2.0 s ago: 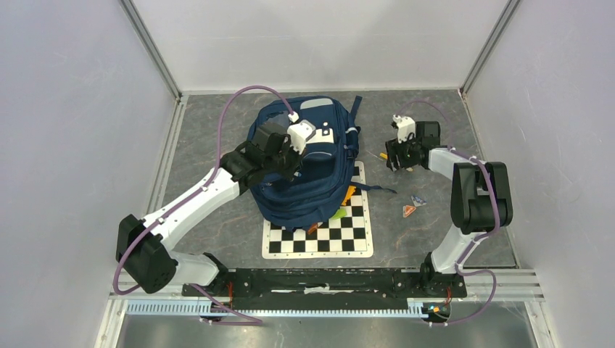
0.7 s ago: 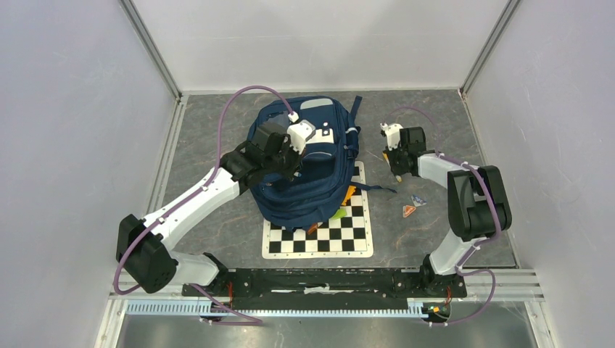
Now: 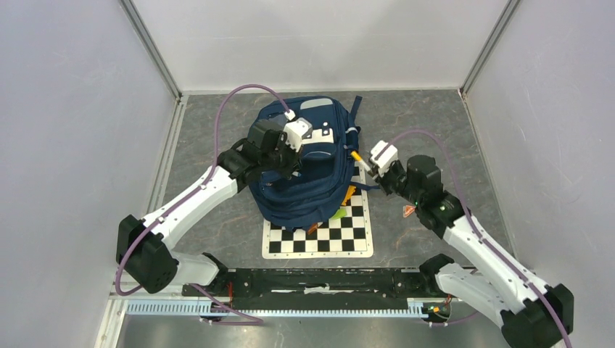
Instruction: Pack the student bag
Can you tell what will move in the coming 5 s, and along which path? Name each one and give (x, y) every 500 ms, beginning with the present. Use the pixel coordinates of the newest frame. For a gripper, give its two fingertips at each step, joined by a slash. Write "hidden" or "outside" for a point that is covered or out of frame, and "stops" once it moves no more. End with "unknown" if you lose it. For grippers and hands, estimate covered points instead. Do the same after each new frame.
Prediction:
orange and white marker: (364, 164) (319, 194) (311, 185) (307, 180) hidden hidden hidden hidden hidden hidden hidden
robot's left gripper: (301, 165)/(301, 165) (301, 165)/(301, 165) (303, 166)/(303, 166) (303, 166)/(303, 166) (303, 166)/(303, 166) (298, 158)/(313, 169) (265, 162)/(288, 167) (249, 193)/(268, 192) (260, 192)/(271, 193) (261, 195)/(274, 196) (263, 196)/(269, 197)
robot's right gripper: (369, 170)/(369, 170) (328, 195)/(328, 195) (314, 179)/(314, 179) (320, 175)/(320, 175) (320, 173)/(319, 162) (329, 179)/(335, 158) (336, 183)/(353, 163) (330, 188)/(348, 171) stops

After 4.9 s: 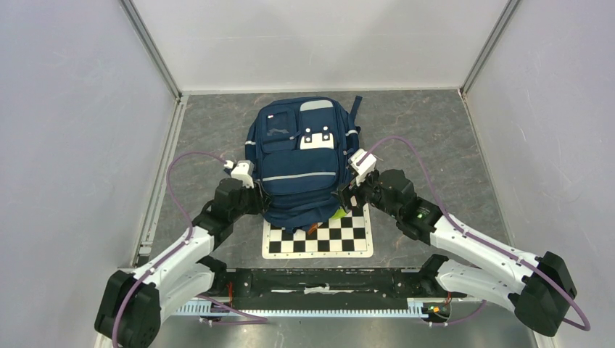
robot's left gripper: (262, 197)/(270, 197) (267, 197)/(267, 197) (275, 200)/(275, 200) (284, 200)/(284, 200) (312, 200)/(312, 200) (317, 196)/(329, 196) (278, 190)/(295, 186) (275, 195)/(288, 189) (275, 198)/(288, 189) (269, 199)/(283, 190) (271, 195)/(276, 191)
robot's right gripper: (332, 192)/(349, 175) (331, 192)/(348, 175) (330, 187)/(349, 175) (327, 186)/(340, 180) (322, 184)/(334, 179) (325, 178)/(340, 171) (315, 193)/(329, 180) (319, 197)/(331, 186) (320, 198)/(329, 190) (321, 195)/(327, 191) (317, 198)/(325, 191)

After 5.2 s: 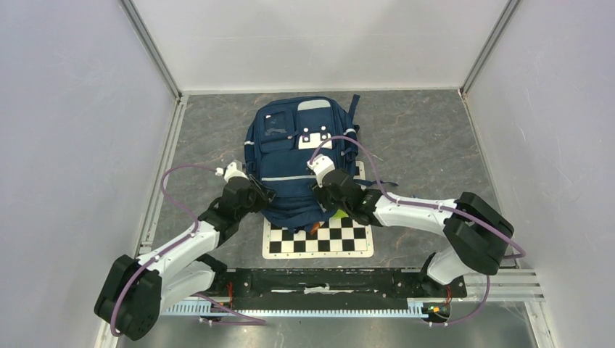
robot's left gripper: (271, 193)/(274, 191) (272, 189)/(272, 189) (270, 187)/(270, 187) (268, 189)/(268, 189) (265, 168)/(281, 168) (311, 169)/(325, 171) (318, 169)/(329, 171) (320, 171)/(325, 172) (316, 170)/(316, 170) (306, 168)/(306, 168) (286, 178)/(306, 178)
robot's right gripper: (317, 197)/(325, 191) (325, 192)/(325, 192) (339, 186)/(339, 186) (353, 171)/(353, 171) (346, 173)/(367, 162) (359, 181)/(383, 174) (364, 184)/(388, 177) (365, 186)/(390, 180) (360, 187)/(382, 180) (333, 176)/(352, 169) (325, 164)/(347, 157)

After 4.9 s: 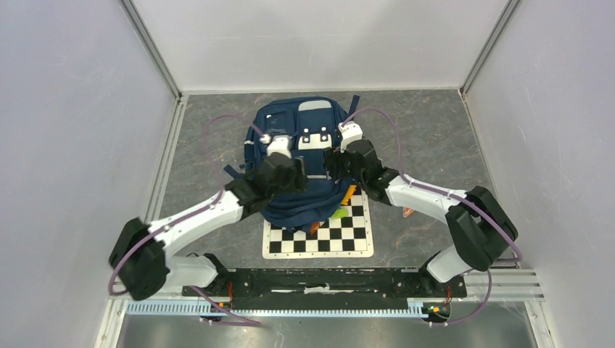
navy blue backpack: (301, 162) (301, 162) (302, 160) (308, 157) stops
orange block: (346, 195) (346, 195) (346, 195) (347, 199) (345, 207) (341, 211) stops
lime green piece: (336, 212) (336, 212) (336, 212) (334, 215) (328, 219) stops
reddish brown block: (312, 227) (312, 227) (312, 227) (310, 228) (302, 228) (297, 228) stops
robot's left gripper: (285, 178)/(306, 178) (251, 202)/(271, 192) (266, 214)/(274, 208) (259, 169)/(259, 169) (250, 144)/(259, 141) (257, 137)/(277, 140) (288, 171)/(297, 184) (291, 172)/(295, 181) (292, 176)/(294, 179) (292, 175)/(293, 176) (291, 165)/(291, 166)
robot's right gripper: (326, 163)/(347, 156) (340, 141)/(363, 134) (341, 139)/(341, 139) (358, 147)/(358, 147) (341, 182)/(341, 182) (328, 186)/(345, 175) (338, 186)/(358, 173) (339, 187)/(359, 175) stops

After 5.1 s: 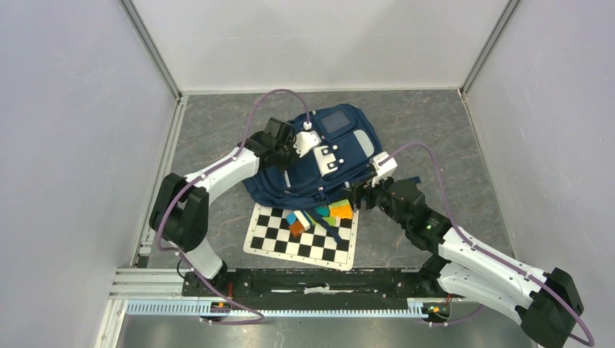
checkerboard mat: (306, 214) (302, 210) (298, 206) stops
lime green piece: (325, 221) (320, 218) (315, 215) stops
reddish brown block: (297, 228) (291, 222) (286, 217) stops
robot's left gripper: (290, 163)/(291, 163) (288, 147)/(288, 148) (289, 132)/(290, 132) (294, 121)/(294, 122) (277, 115)/(295, 126) (264, 142)/(287, 149) (267, 148)/(289, 152) (272, 148)/(281, 149) (278, 149)/(278, 149) stops
robot's right gripper: (343, 189)/(363, 177) (341, 192)/(360, 180) (336, 193)/(355, 180) (335, 196)/(352, 183) (337, 195)/(354, 182) (341, 197)/(359, 185) (344, 200)/(361, 189) (345, 201)/(361, 190) (351, 198)/(371, 187) (310, 173)/(330, 160) (277, 157)/(295, 142)

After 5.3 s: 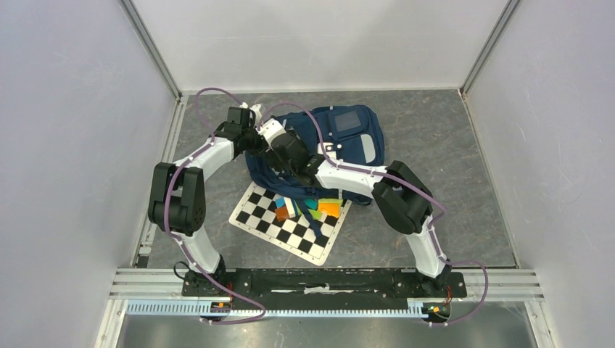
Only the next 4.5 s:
robot's right gripper: (277, 157)/(294, 144) (280, 157)/(294, 148) (282, 155)/(292, 150) (281, 154)/(295, 147) (300, 138)/(316, 133) (291, 142)/(310, 133) (291, 142)/(303, 135) (307, 138)/(310, 137) (313, 138)/(334, 124) (382, 183)/(409, 180)

